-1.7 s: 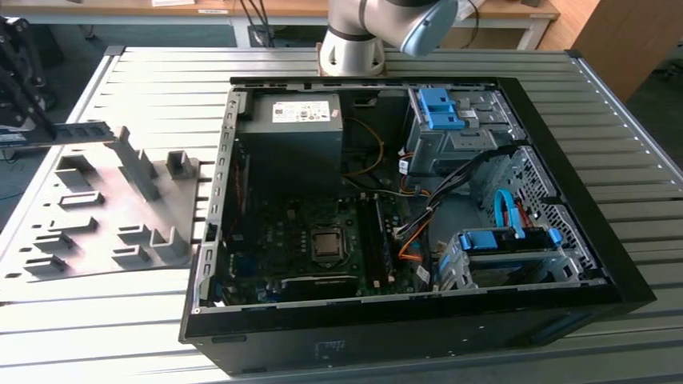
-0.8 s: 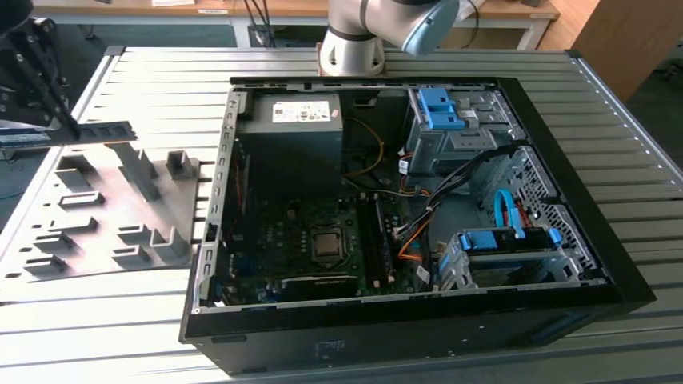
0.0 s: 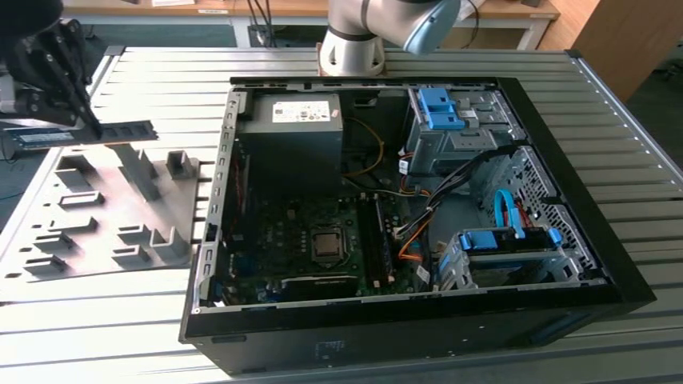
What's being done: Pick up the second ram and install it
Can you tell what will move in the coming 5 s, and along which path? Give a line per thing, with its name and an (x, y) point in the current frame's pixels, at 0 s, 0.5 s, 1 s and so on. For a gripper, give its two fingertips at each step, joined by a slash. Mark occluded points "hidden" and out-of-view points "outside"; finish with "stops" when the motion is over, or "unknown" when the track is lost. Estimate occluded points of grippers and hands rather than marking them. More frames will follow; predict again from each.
blue RAM stick: (81, 134) (94, 134) (109, 134) (123, 133) (138, 133) (150, 133) (161, 133) (173, 132) (187, 132) (200, 132) (212, 131)
gripper: (112, 143)/(111, 146) (124, 142)/(123, 145) (137, 141)/(136, 144) (150, 141)/(150, 143) (163, 140)/(163, 143) (175, 139)/(175, 142) (187, 139)/(186, 141) (199, 138)/(198, 141) (210, 137)/(210, 140) (222, 137)/(222, 139) (233, 136)/(233, 139)

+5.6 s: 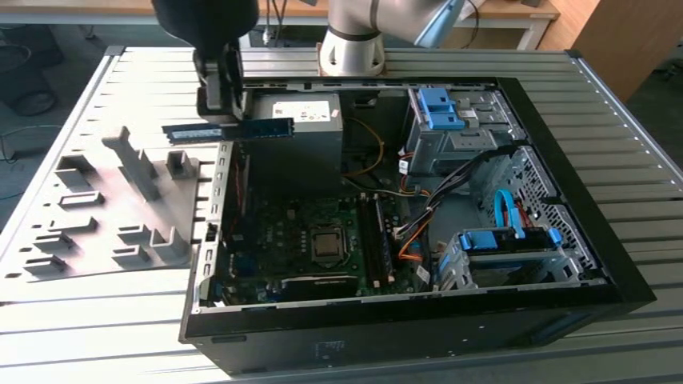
blue RAM stick: (228, 131) (239, 131) (250, 130) (260, 130) (270, 129) (286, 129) (296, 129) (305, 130) (308, 130) (314, 130) (322, 133)
gripper: (248, 135)/(248, 138) (258, 134)/(258, 137) (268, 134)/(268, 136) (278, 133)/(278, 136) (288, 133)/(288, 135) (304, 132)/(304, 134) (314, 132)/(314, 134) (322, 132)/(322, 134) (323, 132)/(323, 134) (327, 132)/(328, 134) (338, 134)/(338, 136)

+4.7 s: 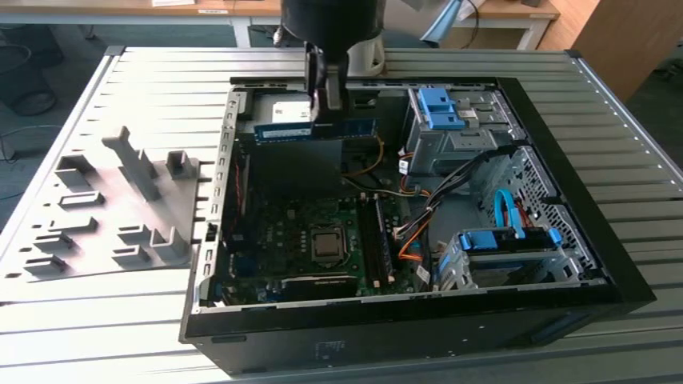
blue RAM stick: (316, 130) (326, 134) (333, 140) (334, 148) (336, 154) (337, 159) (339, 163) (340, 167) (342, 171) (342, 174) (343, 178)
gripper: (332, 132)/(332, 135) (342, 135)/(342, 138) (347, 141)/(348, 143) (349, 149)/(350, 152) (352, 157)/(352, 160) (354, 163)/(355, 166) (356, 167)/(356, 170) (356, 170)/(357, 172) (357, 172)/(357, 175) (357, 175)/(358, 178) (358, 178)/(358, 181)

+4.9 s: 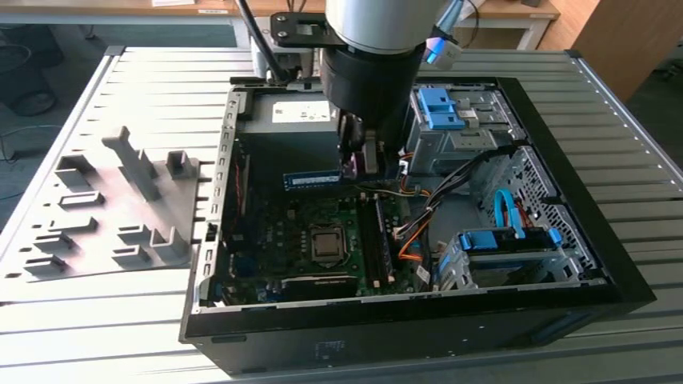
blue RAM stick: (343, 177) (343, 183) (344, 189) (348, 195) (351, 200) (354, 205) stops
gripper: (358, 178)/(358, 180) (359, 183)/(359, 185) (359, 192)/(360, 194) (366, 197)/(366, 200) (370, 201)/(371, 204) stops

